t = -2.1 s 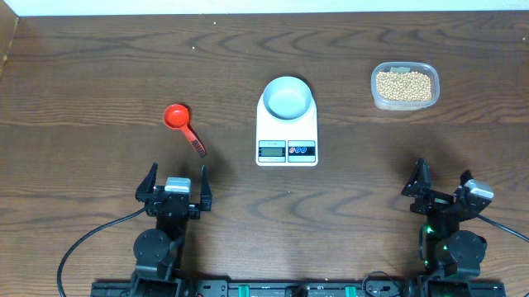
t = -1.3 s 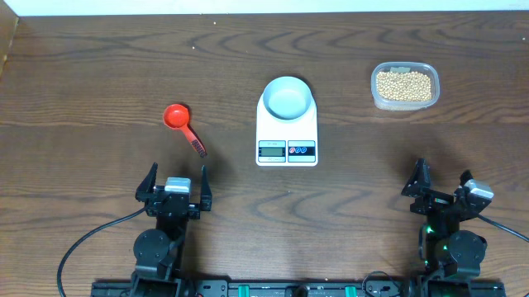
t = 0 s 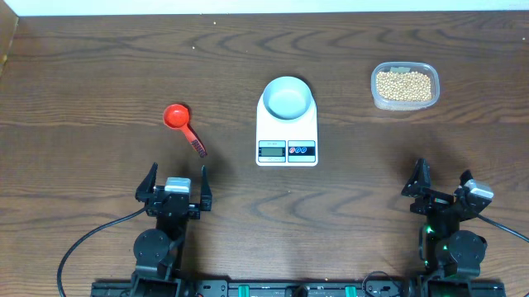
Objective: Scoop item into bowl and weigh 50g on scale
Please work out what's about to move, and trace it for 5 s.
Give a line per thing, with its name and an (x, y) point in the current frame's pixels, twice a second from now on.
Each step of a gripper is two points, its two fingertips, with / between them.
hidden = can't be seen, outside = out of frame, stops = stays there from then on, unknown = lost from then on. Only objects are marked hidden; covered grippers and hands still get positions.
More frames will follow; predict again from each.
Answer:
robot's left gripper: (158, 165)/(202, 170) (158, 165)/(202, 170) (158, 165)/(202, 170) (158, 165)/(203, 170) (159, 167)/(203, 171) (159, 160)/(203, 165) (157, 145)/(202, 149) (165, 131)/(209, 137) (154, 111)/(195, 112) (152, 109)/(187, 105) (130, 105)/(157, 95)

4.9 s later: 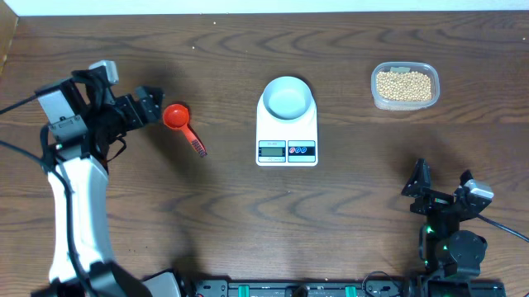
red measuring scoop: (182, 126) (182, 126) (182, 126) (182, 126) (183, 127) (182, 125) (177, 105) (182, 98) stops
robot's left gripper: (129, 101)/(159, 92) (135, 113)/(156, 102) (154, 116)/(171, 108) (160, 123)/(173, 117) (167, 122)/(171, 119) (168, 120)/(169, 119) (159, 97)/(160, 96) (170, 96)/(170, 95) stops

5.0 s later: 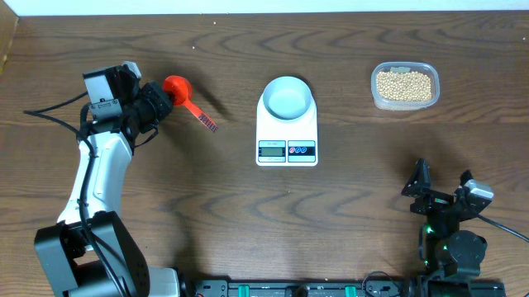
red measuring scoop: (185, 98) (185, 99) (210, 99) (238, 119) (265, 139) (263, 137) (262, 126) (261, 124) (266, 126) (279, 134) (282, 136)
robot's left gripper: (171, 95)/(172, 95) (172, 96)/(172, 96) (197, 99)/(197, 98) (236, 132)/(237, 131) (251, 146)/(251, 145) (248, 145)/(248, 144) (247, 133)/(248, 132) (242, 131)/(243, 130) (249, 134)/(250, 133) (264, 141)/(264, 140) (266, 142)/(266, 141)
robot's right gripper: (422, 160)/(463, 172) (422, 160)/(463, 172) (422, 160)/(463, 172) (422, 160)/(463, 172) (402, 162)/(439, 167) (385, 158)/(413, 155) (360, 119)/(377, 112) (301, 131)/(317, 127) (287, 135)/(301, 133) (288, 137)/(296, 136) (284, 141)/(288, 141)

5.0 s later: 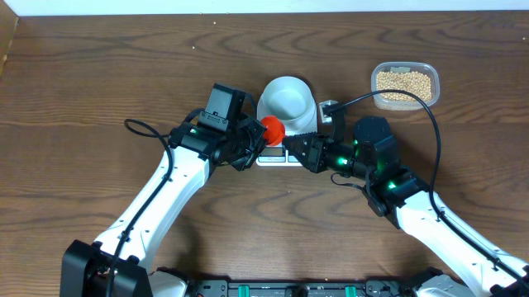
red measuring scoop: (282, 136) (282, 138) (282, 138) (282, 137) (291, 131) (301, 128) (313, 114) (356, 93) (398, 85) (422, 82) (417, 83)
robot's left gripper: (266, 142)/(266, 141) (266, 145)/(266, 143) (266, 145)/(267, 144) (264, 149)/(269, 139) (259, 142)/(265, 134) (254, 128)/(262, 122) (255, 125)/(264, 122) (263, 134)/(274, 134) (277, 131)/(285, 132) (295, 140)/(311, 143) (296, 147)/(315, 152)
robot's right gripper: (284, 141)/(288, 141) (284, 141)/(288, 140) (286, 140)/(287, 140) (287, 140)/(287, 140) (299, 134)/(299, 134) (309, 127)/(309, 127) (318, 117)/(318, 117) (358, 94)/(358, 94) (397, 87)/(397, 87) (421, 85)/(421, 85) (418, 86)/(418, 86)

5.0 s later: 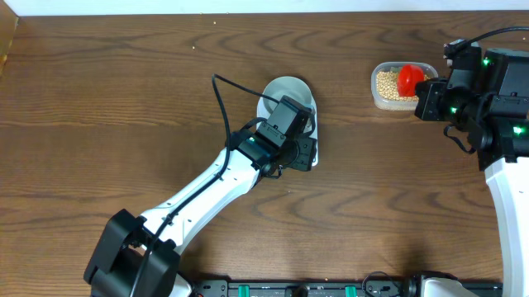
robot's left gripper: (296, 147)/(315, 152) (288, 144)/(322, 156) (289, 145)/(324, 158) (292, 147)/(326, 160) (293, 146)/(326, 160) (298, 144)/(332, 159) (297, 149)/(330, 163) stops

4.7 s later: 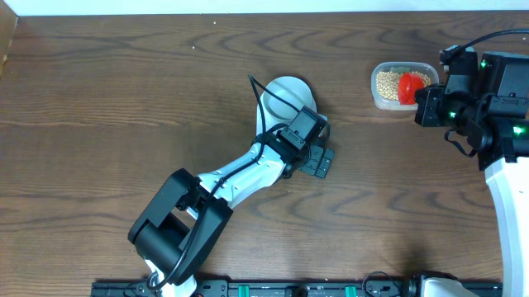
robot's left gripper: (294, 148)/(327, 162) (294, 149)/(327, 164) (295, 150)/(328, 165) (297, 147)/(329, 162) (298, 148)/(331, 163) (281, 137)/(319, 154) (254, 147)/(293, 163) (256, 146)/(291, 170) (249, 143)/(283, 164) (249, 132)/(283, 152) (249, 132)/(283, 152)

